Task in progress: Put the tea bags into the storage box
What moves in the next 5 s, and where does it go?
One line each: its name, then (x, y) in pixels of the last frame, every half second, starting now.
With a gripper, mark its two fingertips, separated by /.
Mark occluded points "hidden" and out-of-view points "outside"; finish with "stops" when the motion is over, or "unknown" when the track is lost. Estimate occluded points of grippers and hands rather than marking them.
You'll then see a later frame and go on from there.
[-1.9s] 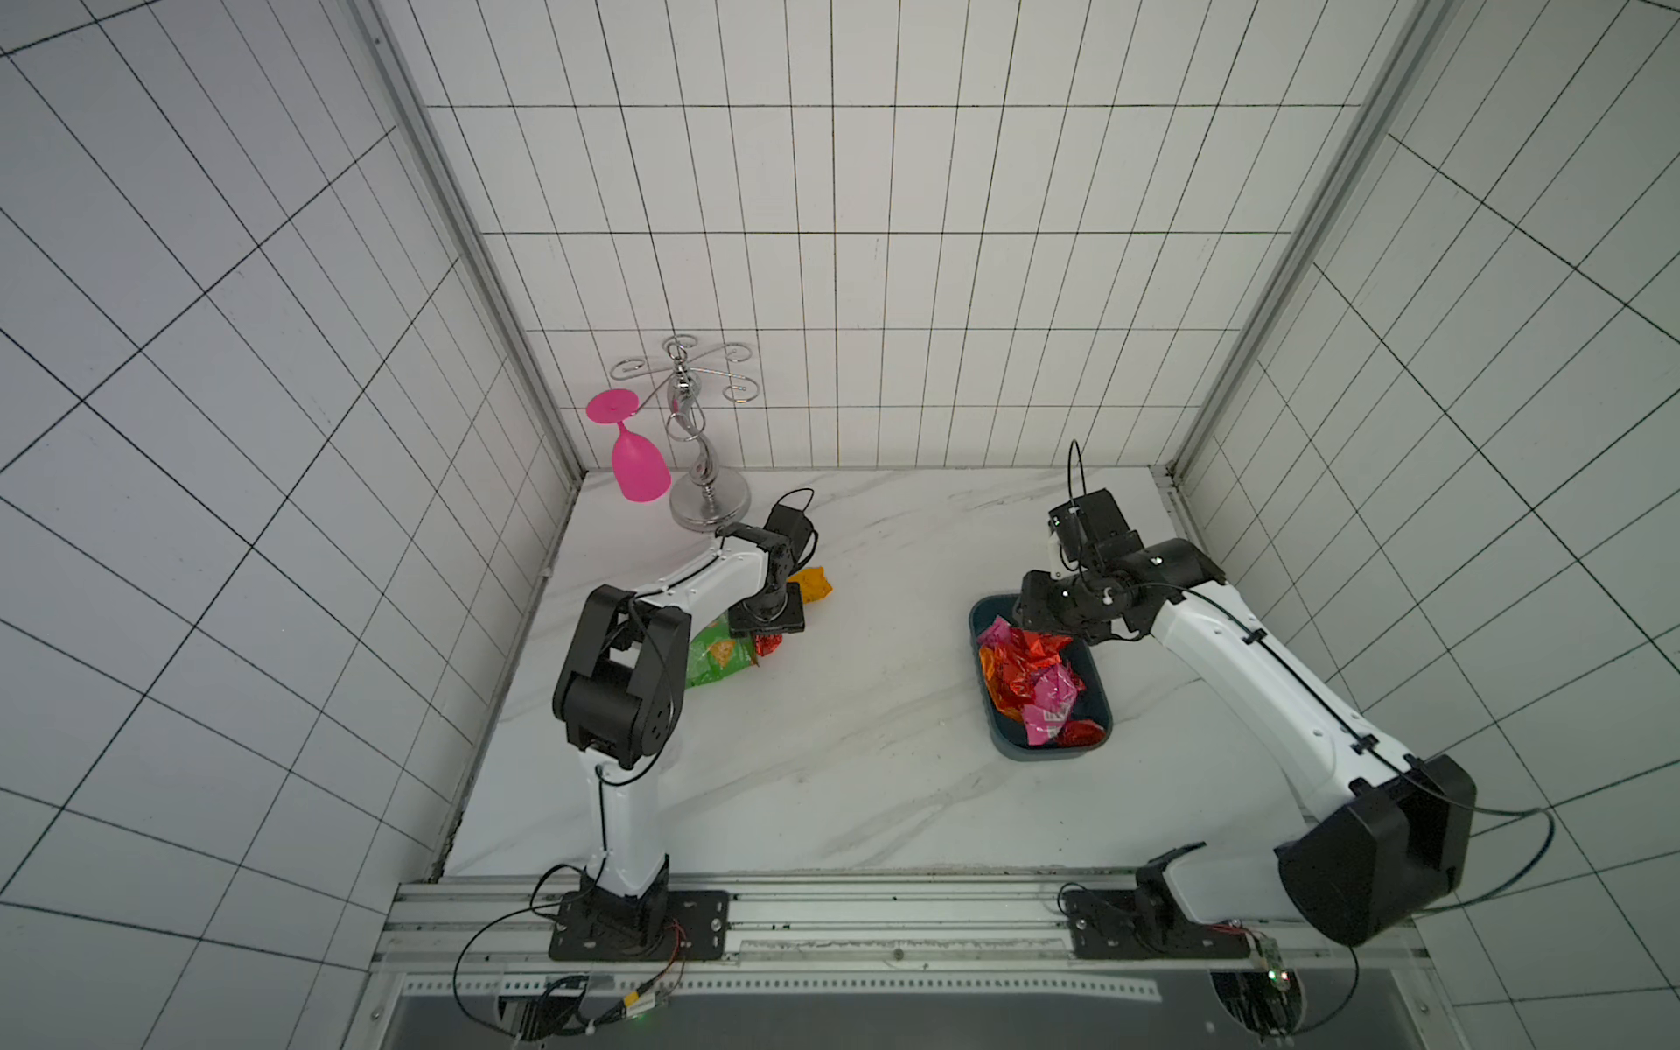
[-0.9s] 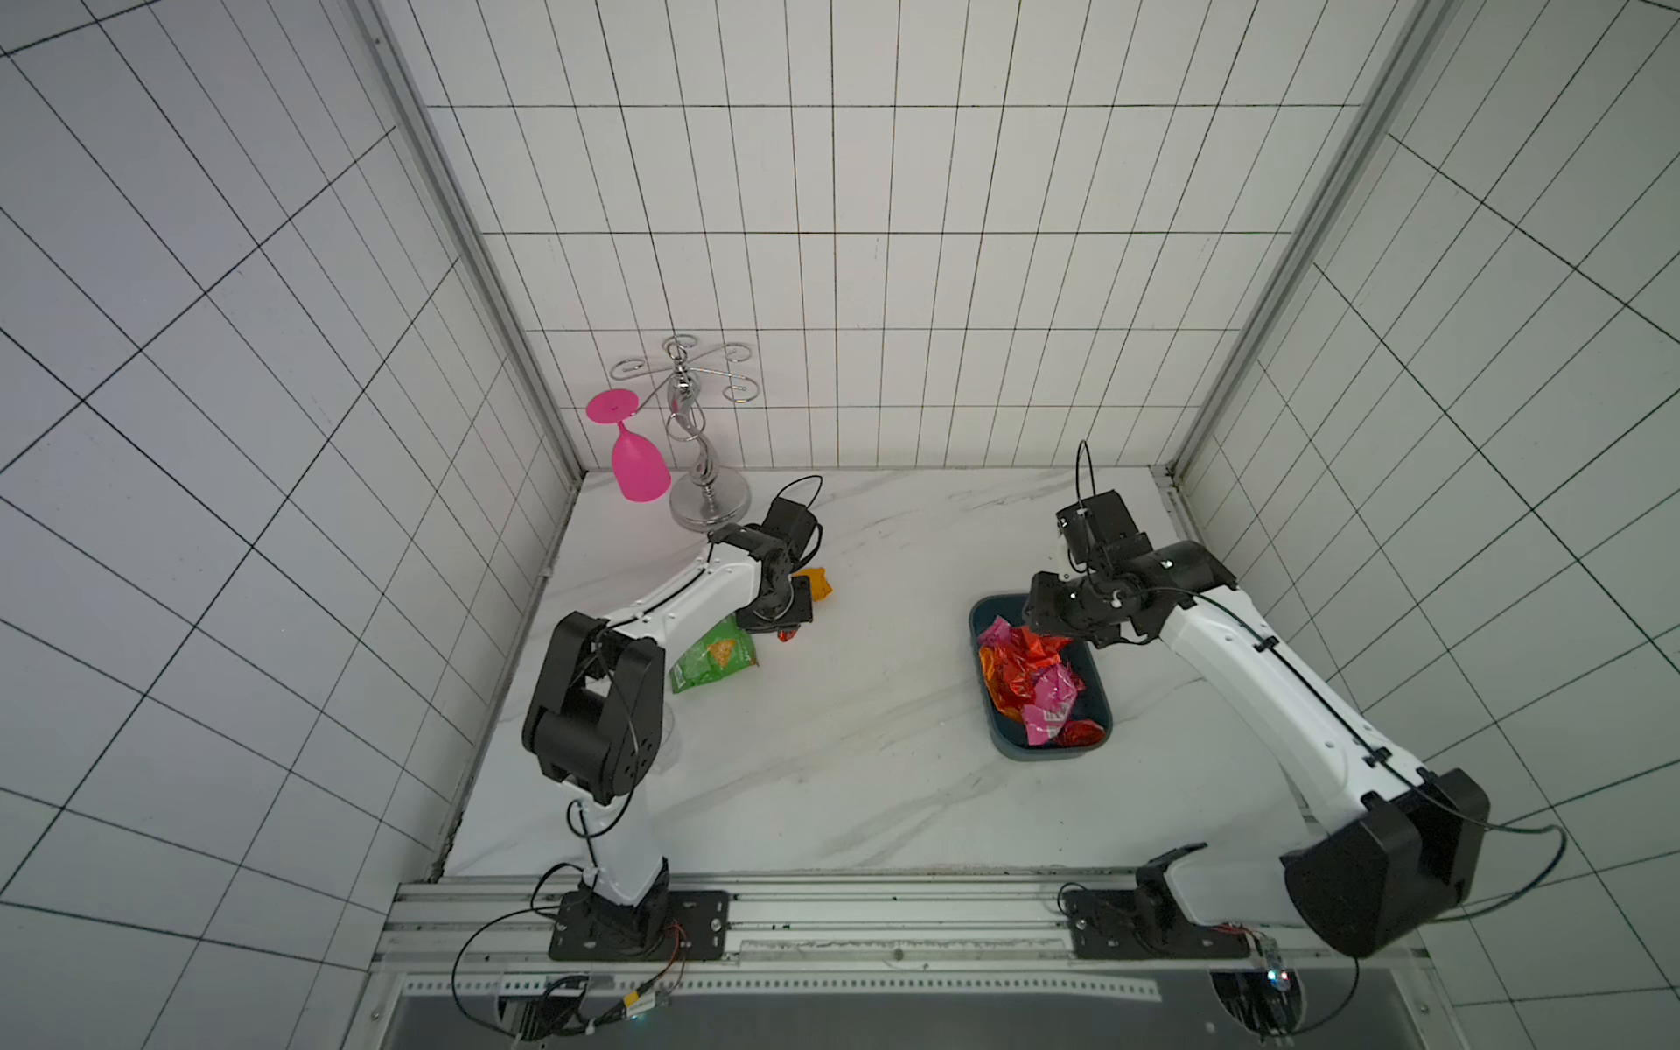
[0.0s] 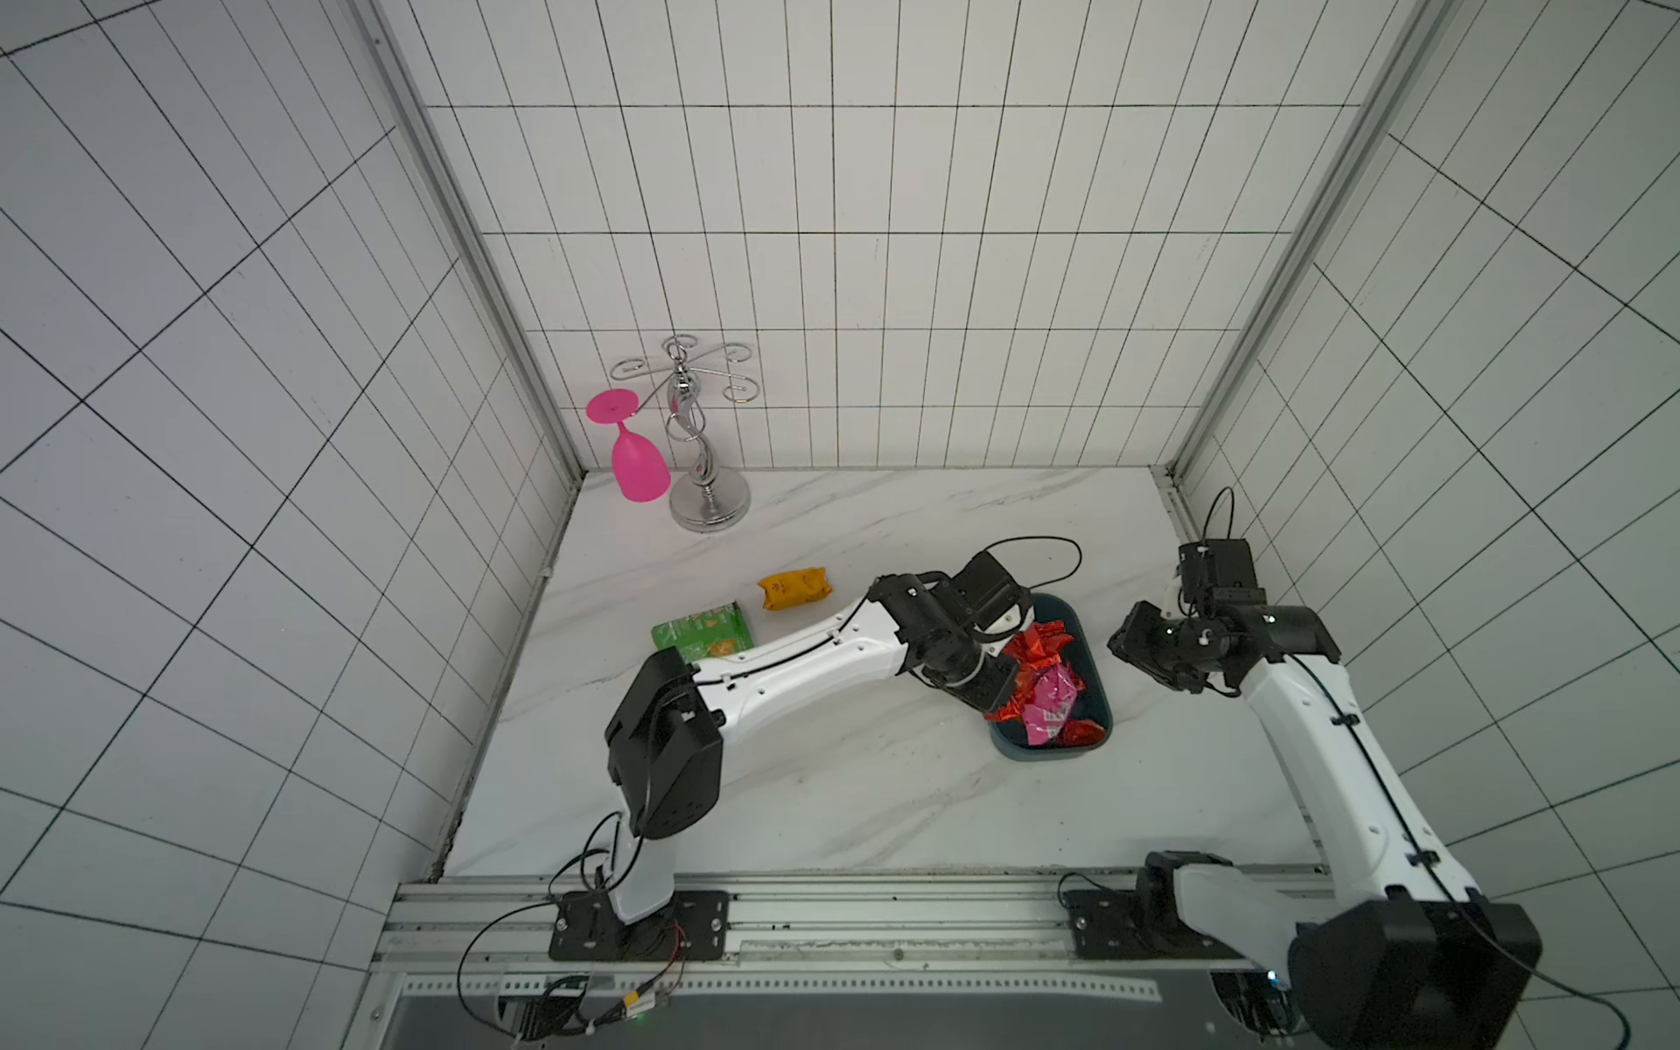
red tea bag: (1011, 698) (1036, 726) stops
robot's left gripper: (998, 696)/(1006, 701) (1029, 723)/(1038, 729) (1005, 696)/(1035, 712) (873, 623)/(906, 623) (710, 661)/(746, 642) (671, 666)/(727, 632) (664, 673)/(720, 637) (661, 671)/(718, 636) (695, 594)/(744, 564) (738, 582)/(780, 559) (756, 593)/(797, 581)
robot's right gripper: (1110, 643)/(1135, 658) (1113, 644)/(1138, 660) (1111, 646)/(1136, 662) (1013, 605)/(1046, 619) (867, 557)/(910, 573) (812, 557)/(850, 571) (798, 583)/(809, 588) (805, 590)/(807, 591) (818, 597)/(819, 597) (843, 586)/(848, 587) (878, 578)/(884, 579)

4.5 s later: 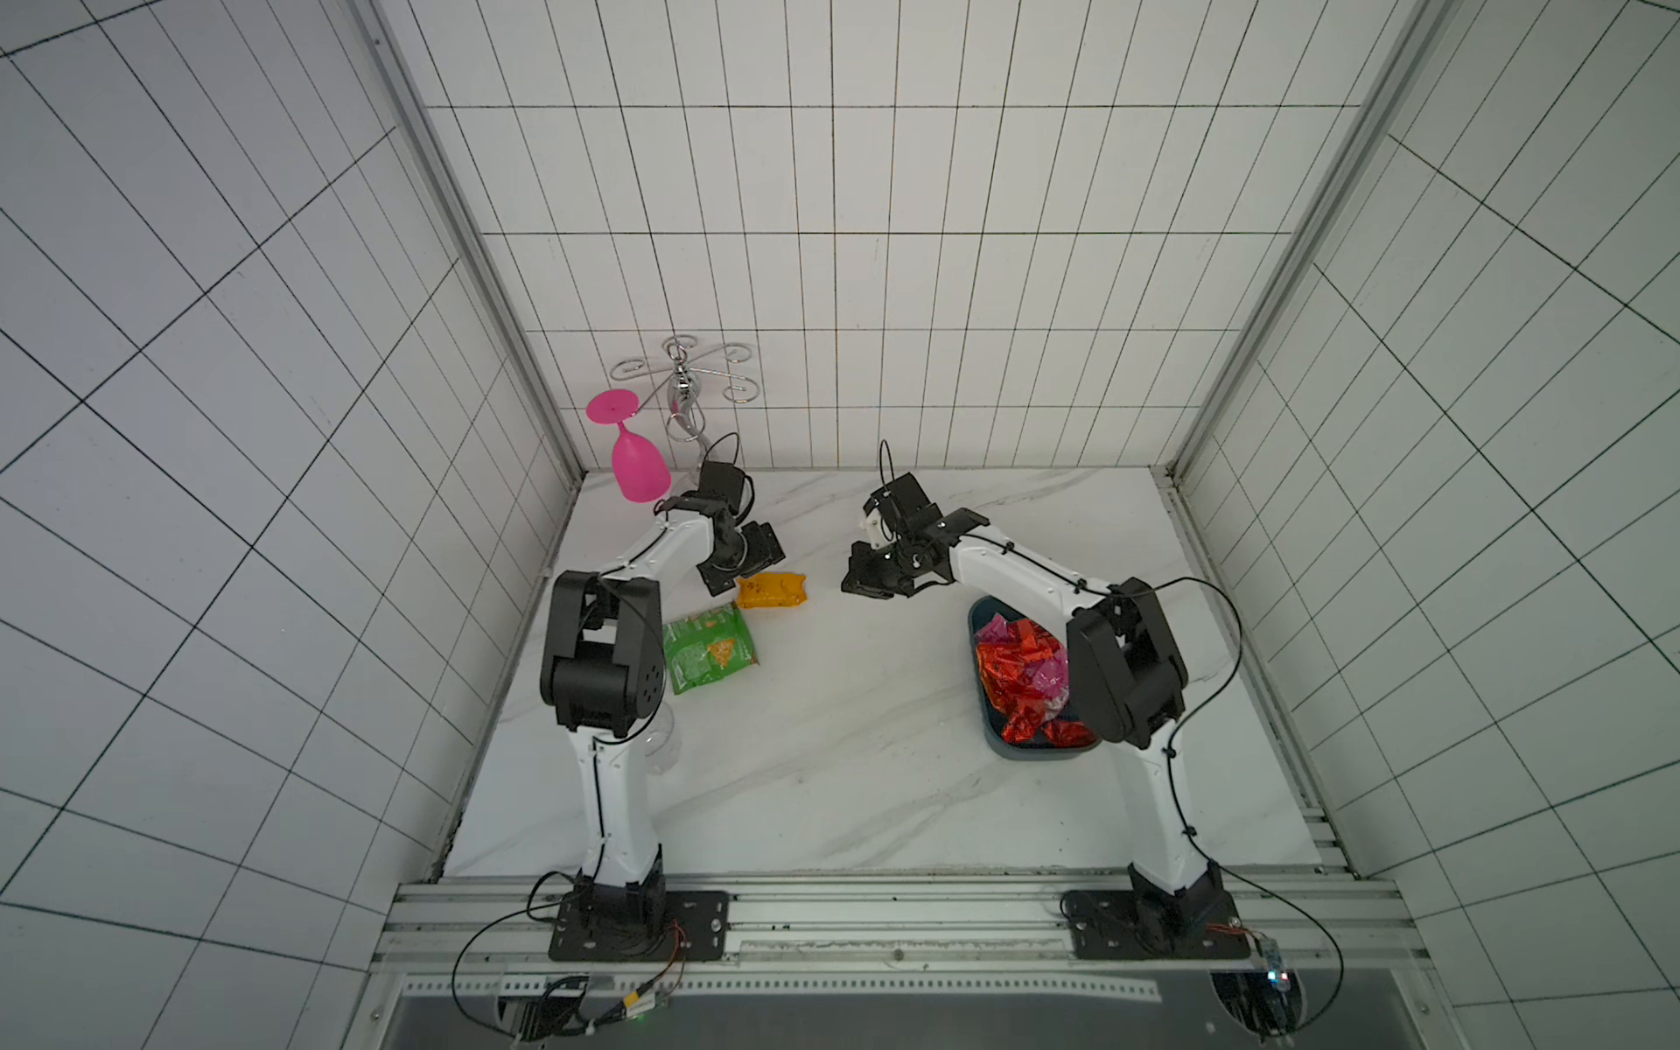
red tea bag: (1026, 719) (1026, 719) (1026, 719) (1026, 719) (1026, 719) (1016, 722) (983, 691) stops
orange tea bag: (772, 591) (783, 591) (790, 589) (840, 572) (1013, 682) (1058, 717) (1032, 699) stops
robot's left gripper: (738, 582)/(780, 559) (756, 593)/(797, 582) (776, 584)/(788, 581) (822, 575)/(836, 572) (986, 665)/(1002, 670) (1036, 703)/(1054, 709) (990, 670)/(1027, 684) (958, 594)/(1022, 606) (690, 586)/(747, 576) (625, 616)/(678, 602) (626, 606)/(686, 590)
robot's right gripper: (843, 586)/(848, 587) (878, 578)/(884, 579) (905, 570)/(911, 571) (1021, 574)/(1025, 576) (1142, 636)/(1146, 639) (1146, 638)/(1150, 642) (1147, 635)/(1152, 639) (1144, 611)/(1185, 638) (1134, 609)/(1196, 638) (1118, 605)/(1181, 624) (1120, 596)/(1184, 615)

